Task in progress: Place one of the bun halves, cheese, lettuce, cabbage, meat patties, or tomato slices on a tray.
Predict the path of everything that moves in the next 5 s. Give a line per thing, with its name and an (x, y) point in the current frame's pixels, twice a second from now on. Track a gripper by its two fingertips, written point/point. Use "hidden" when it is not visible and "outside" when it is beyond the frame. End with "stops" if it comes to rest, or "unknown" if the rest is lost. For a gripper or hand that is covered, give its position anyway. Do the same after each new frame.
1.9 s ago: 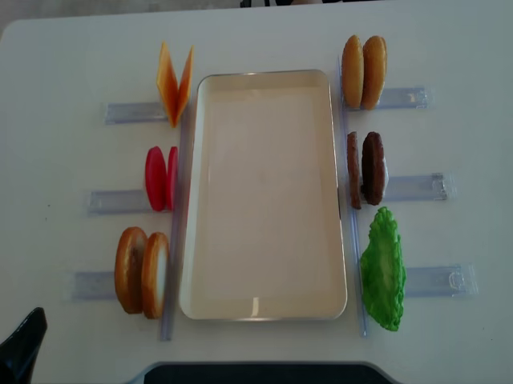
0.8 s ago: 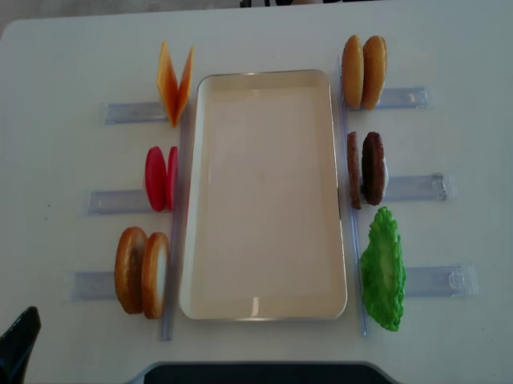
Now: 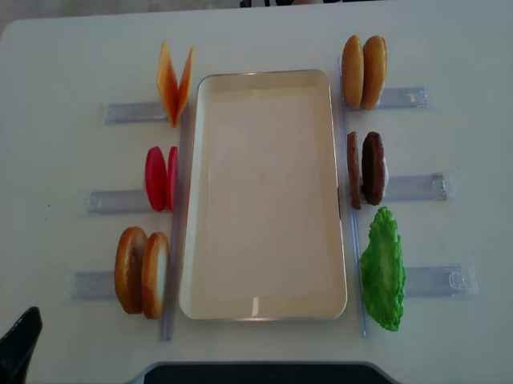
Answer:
black robot gripper: (36, 308)/(33, 310) (40, 315)/(37, 317) (37, 325)/(34, 329) (41, 291)/(38, 296) (46, 258)/(42, 264) (53, 245)/(49, 251) (63, 245)/(58, 251) (73, 245)/(67, 251) (95, 249)/(80, 255) (127, 257)/(97, 262) (159, 265)/(114, 269)

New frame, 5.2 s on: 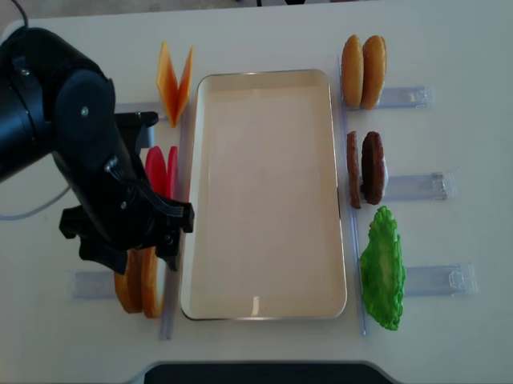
black robot gripper: (174, 269)/(122, 272) (179, 268)/(127, 271) (183, 268)/(133, 270) (184, 268)/(133, 269) (184, 270)/(134, 270) (186, 272)/(136, 272) (186, 275)/(137, 275) (183, 276)/(137, 275) (178, 278)/(137, 276) (172, 278)/(138, 277) (164, 276)/(138, 274)

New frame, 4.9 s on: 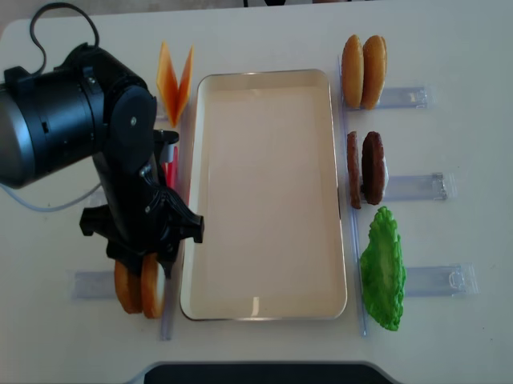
bun half with white cut face: (155, 275) (152, 273) (153, 265) (151, 229) (146, 224) (160, 235) (194, 236) (230, 218) (250, 210) (254, 223) (256, 220)
black robot gripper: (168, 277)/(138, 275) (155, 274)/(137, 271) (154, 265)/(136, 262) (147, 229)/(128, 228) (141, 225)/(123, 225) (155, 236)/(136, 237) (185, 235)/(170, 240) (218, 217)/(203, 224) (237, 209)/(224, 217) (241, 223)/(228, 231) (243, 222)/(230, 230)

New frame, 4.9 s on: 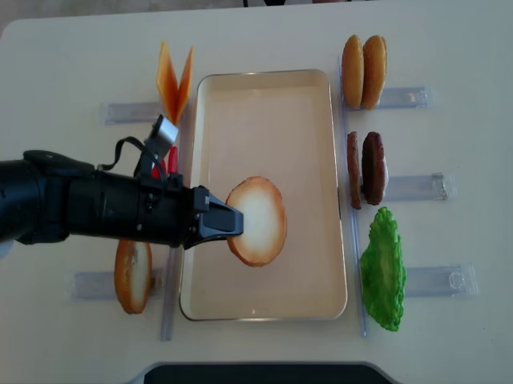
bun half with white cut face: (256, 221) (253, 214) (257, 215) (272, 224) (269, 220) (270, 228) (271, 237) (270, 239) (269, 236) (269, 235) (266, 238)
black robot gripper: (243, 223)/(230, 231) (242, 216)/(230, 224) (245, 217)/(234, 225) (261, 225)/(249, 232) (259, 221)/(247, 229) (259, 230)/(247, 238) (260, 239)/(248, 247) (259, 245)/(245, 255) (255, 236)/(243, 248) (251, 228)/(240, 241) (245, 222)/(234, 236)

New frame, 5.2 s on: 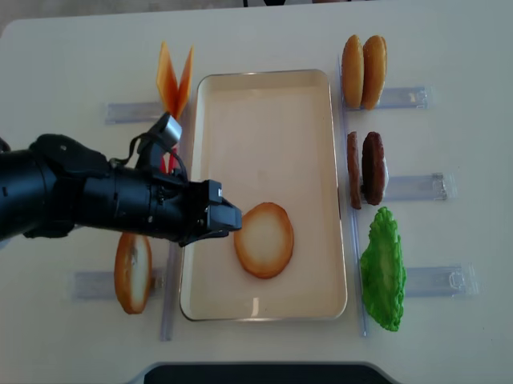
black robot gripper: (240, 218)/(229, 232) (224, 192)/(211, 205) (195, 168)/(177, 176) (160, 171)/(140, 176) (89, 140)/(71, 141) (31, 129)/(15, 126) (22, 131)/(6, 128) outside outside outside outside

